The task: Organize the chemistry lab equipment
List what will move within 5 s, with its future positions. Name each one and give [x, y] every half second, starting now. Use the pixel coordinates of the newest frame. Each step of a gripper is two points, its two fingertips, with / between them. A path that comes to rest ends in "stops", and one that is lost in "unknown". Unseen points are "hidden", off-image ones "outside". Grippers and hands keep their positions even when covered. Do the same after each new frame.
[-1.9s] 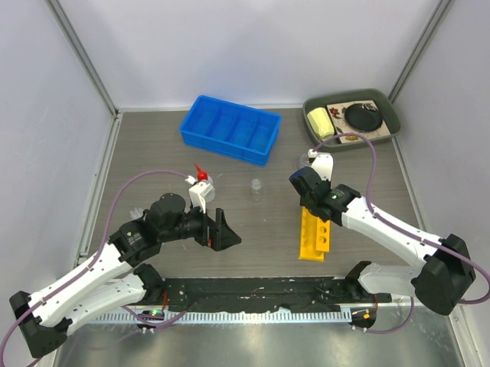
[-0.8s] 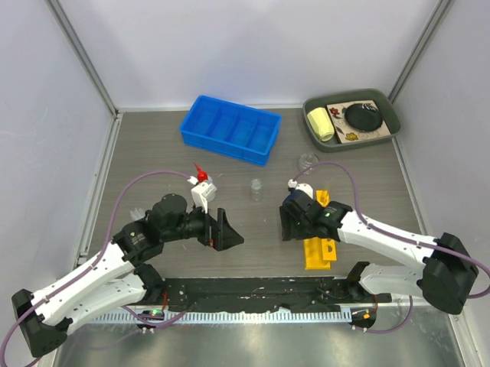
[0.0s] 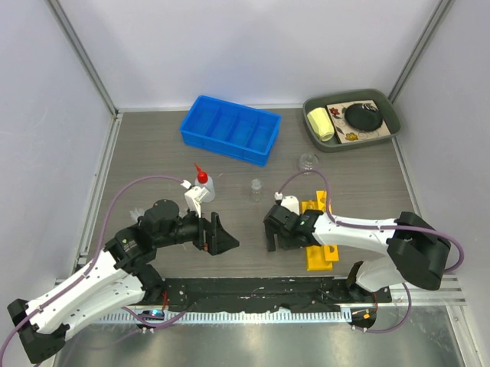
yellow test tube rack: [320, 231] [328, 232] [333, 229] [346, 229] [365, 228] [373, 221] stops
clear test tube: [323, 193] [326, 193] [331, 190] [346, 190] [372, 189] [389, 185] stops
robot's left gripper: [222, 231]/[238, 241] [223, 232]/[239, 241] [223, 232]/[239, 241] [222, 232]/[239, 241] [221, 231]/[237, 241] [221, 231]/[237, 241] [220, 232]/[237, 241] [218, 199]/[242, 206] [198, 150]/[224, 147] [192, 161]/[217, 154] [176, 166]/[200, 155]
robot's right gripper: [273, 246]/[297, 243] [281, 243]/[307, 242] [285, 229]/[310, 232] [300, 229]/[326, 233] [320, 222]/[345, 231] [334, 209]/[357, 220] [330, 205]/[354, 214] [296, 153]/[324, 159] [260, 134]/[284, 138] [239, 128]/[261, 131] [239, 141]/[249, 142]

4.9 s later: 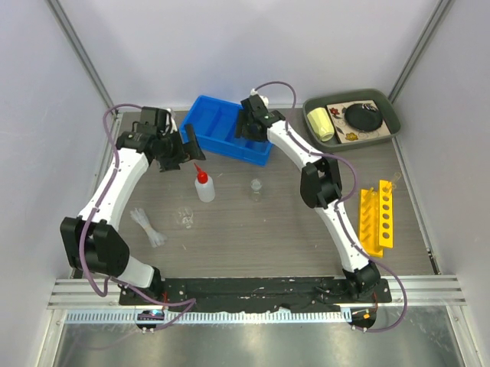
blue divided bin: [230, 129] [221, 138] [226, 148] [228, 168] [230, 186] [233, 191] stops
wash bottle with red cap: [204, 187] [204, 187] [204, 187] [205, 201] [207, 222] [209, 228] stops
small glass bottle: [256, 190] [256, 190] [256, 190] [257, 193] [260, 212] [262, 218] stops
small glass beaker: [185, 218] [185, 218] [185, 218] [185, 218] [185, 227] [185, 233] stops
robot's left gripper: [180, 167]/[204, 157] [173, 169]/[197, 159] [169, 171]/[193, 161] [168, 178]/[192, 168] [168, 182]/[192, 172] [169, 191]/[193, 182] [166, 190]/[191, 181] [154, 194]/[180, 184] [148, 206]/[175, 196] [146, 211]/[173, 201] [145, 211]/[172, 202]
robot's right gripper: [237, 137]/[253, 139] [243, 144]/[243, 144] [249, 154]/[249, 154] [253, 172]/[254, 172] [255, 190]/[255, 190] [257, 195]/[261, 195] [246, 178]/[264, 175] [223, 223]/[240, 209] [211, 231]/[227, 215] [203, 230]/[218, 214] [203, 228]/[214, 216]

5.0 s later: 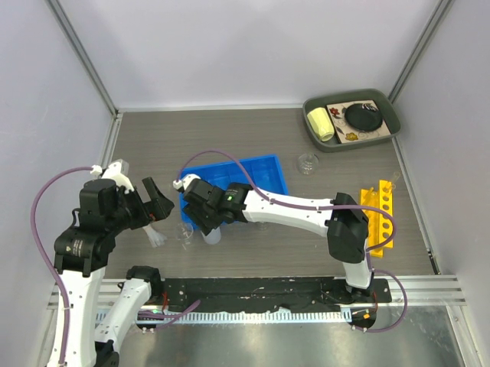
wash bottle with red cap: [209, 228] [211, 229] [238, 190] hidden hidden hidden hidden [275, 183] stops
robot's left gripper: [145, 211]/[172, 203] [145, 212]/[172, 204] [146, 213]/[173, 205] [146, 216]/[173, 207] [148, 217]/[174, 209] [149, 218]/[175, 210] [150, 220]/[176, 212] [151, 220]/[177, 212] [154, 221]/[180, 213] stops
robot's right gripper: [203, 227]/[214, 216] [206, 225]/[214, 218] [238, 184]/[249, 178] [270, 180]/[281, 176] [271, 177]/[281, 174] [271, 181]/[281, 180] [273, 173]/[297, 171] [297, 134]/[322, 138] [301, 146]/[316, 148] [305, 154]/[318, 155] [306, 159]/[314, 159]

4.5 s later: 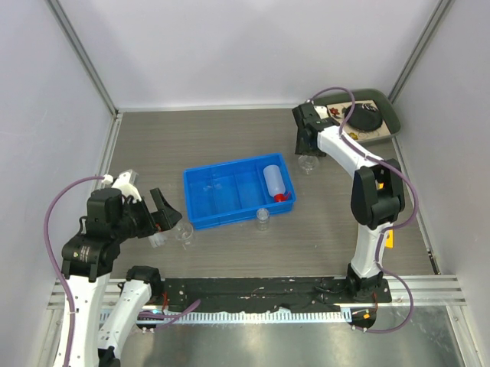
round glass flask: [308, 163] [306, 159] [304, 155] [272, 158] [250, 172] [248, 185] [250, 190] [250, 190] hidden [250, 190] hidden
robot's right gripper: [305, 154]/[319, 155] [307, 158]/[313, 158] [308, 158]/[314, 158] [269, 153]/[276, 151] [249, 170]/[256, 169] [245, 182]/[251, 180] [247, 187]/[253, 186] [238, 186]/[261, 178] [253, 204]/[278, 194] [255, 222]/[280, 213] [252, 226]/[276, 217]

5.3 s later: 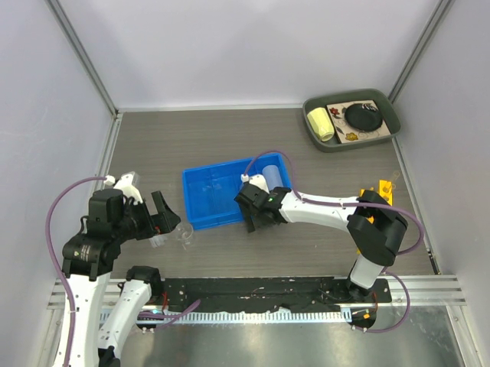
small glass bottle: [263, 219] hidden hidden [232, 202] [229, 199] hidden hidden [230, 203] hidden hidden [230, 203]
robot's left gripper: [153, 224]/[179, 218] [153, 224]/[179, 217] [154, 223]/[180, 217] [155, 223]/[180, 217] [155, 223]/[181, 218] [156, 223]/[181, 218] [156, 223]/[182, 218] [157, 223]/[182, 218] [148, 217]/[175, 210] [138, 205]/[167, 196] [145, 207]/[172, 197]
robot's right gripper: [254, 226]/[274, 218] [257, 222]/[270, 217] [230, 226]/[244, 218] [223, 205]/[236, 197] [220, 199]/[232, 192] [224, 207]/[236, 200] [227, 210]/[239, 203] [217, 201]/[236, 188] [190, 209]/[211, 193] [185, 248]/[202, 234] [207, 239]/[224, 226]

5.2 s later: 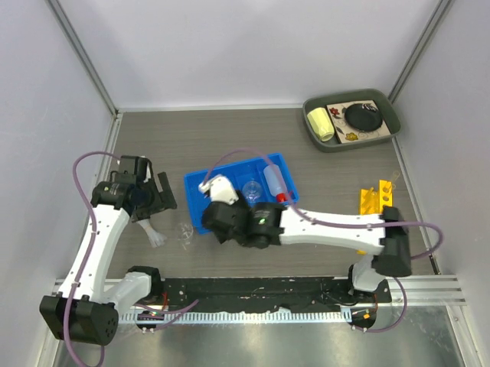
small glass beaker: [185, 233] [185, 233] [185, 233] [182, 232] [176, 218] [196, 198] [218, 178] [226, 180] [227, 182] stops
robot's left gripper: [150, 215]/[174, 205] [163, 233]/[183, 222] [164, 239]/[181, 227] [171, 235]/[176, 232] [169, 223]/[169, 222] [179, 176]/[179, 176] [213, 173]/[213, 173] [220, 180]/[221, 180] [221, 184]/[225, 183] [218, 179]/[227, 177] [165, 172]/[178, 165]
robot's right gripper: [221, 224]/[239, 213] [270, 179]/[291, 175] [269, 185]/[289, 180] [267, 189]/[287, 184] [267, 190]/[286, 185] [266, 186]/[286, 181] [272, 187]/[291, 182] [276, 192]/[295, 187] [279, 195]/[298, 189] [279, 195]/[299, 189] [275, 194]/[295, 188]

